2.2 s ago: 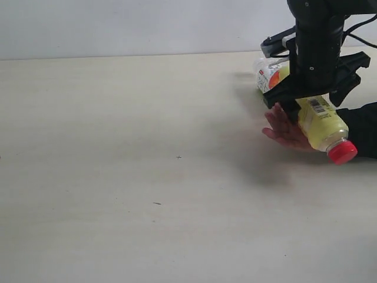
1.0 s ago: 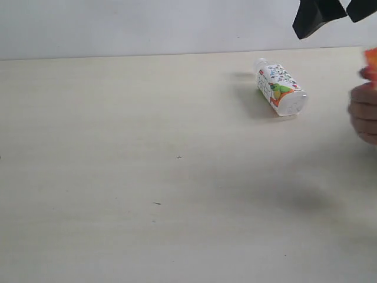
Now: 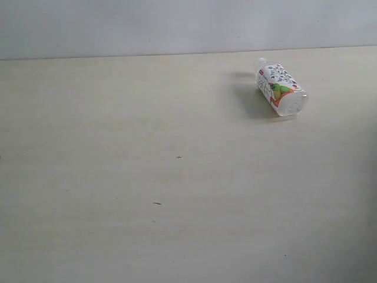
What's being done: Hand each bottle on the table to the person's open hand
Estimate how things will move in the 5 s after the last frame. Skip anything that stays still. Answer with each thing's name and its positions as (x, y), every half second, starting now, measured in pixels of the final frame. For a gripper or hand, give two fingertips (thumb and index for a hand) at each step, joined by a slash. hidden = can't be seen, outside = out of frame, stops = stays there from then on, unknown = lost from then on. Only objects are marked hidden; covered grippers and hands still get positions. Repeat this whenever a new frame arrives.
clear bottle with fruit label: (280, 88) (280, 88) (280, 88) (280, 88) (280, 88) (281, 87) (283, 84) (291, 58) (312, 11) (327, 15) (330, 53)
person's hand: outside outside outside (272, 103)/(247, 106) (271, 103)/(244, 108) (269, 106)/(243, 112) stops
robot's right gripper: outside outside outside outside (274, 74)/(304, 55) (269, 86)/(296, 70) (272, 85)/(293, 72) (271, 57)/(294, 42) outside outside (290, 49)/(331, 37)

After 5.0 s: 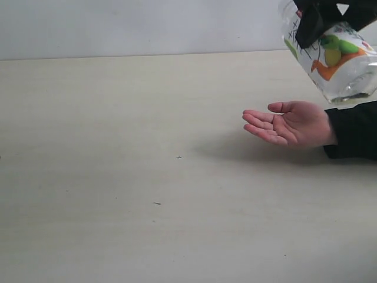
clear bottle with fruit label: (330, 53) (318, 104) (293, 110) (287, 113) (287, 113) (287, 114) (287, 115) hidden hidden hidden hidden
person's hand: (268, 107)/(243, 111) (269, 106)/(245, 111) (273, 105)/(246, 109) (274, 105)/(247, 110) (274, 105)/(246, 110) (275, 105)/(246, 111) (278, 105)/(246, 111) outside outside outside outside
robot's right gripper: (290, 49)/(331, 37) (287, 101)/(325, 92) (270, 105)/(304, 99) (267, 108)/(299, 102) (267, 108)/(299, 102) (263, 107)/(304, 99) (286, 22)/(327, 15) outside (348, 109)/(349, 109) (349, 112)/(349, 112) outside

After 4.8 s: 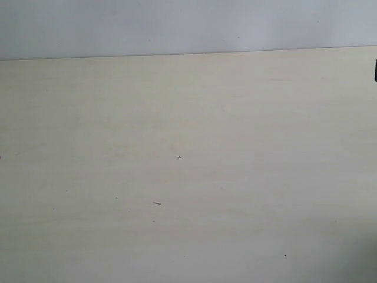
robot's right gripper: (353, 97)/(353, 97) outside outside outside outside stops

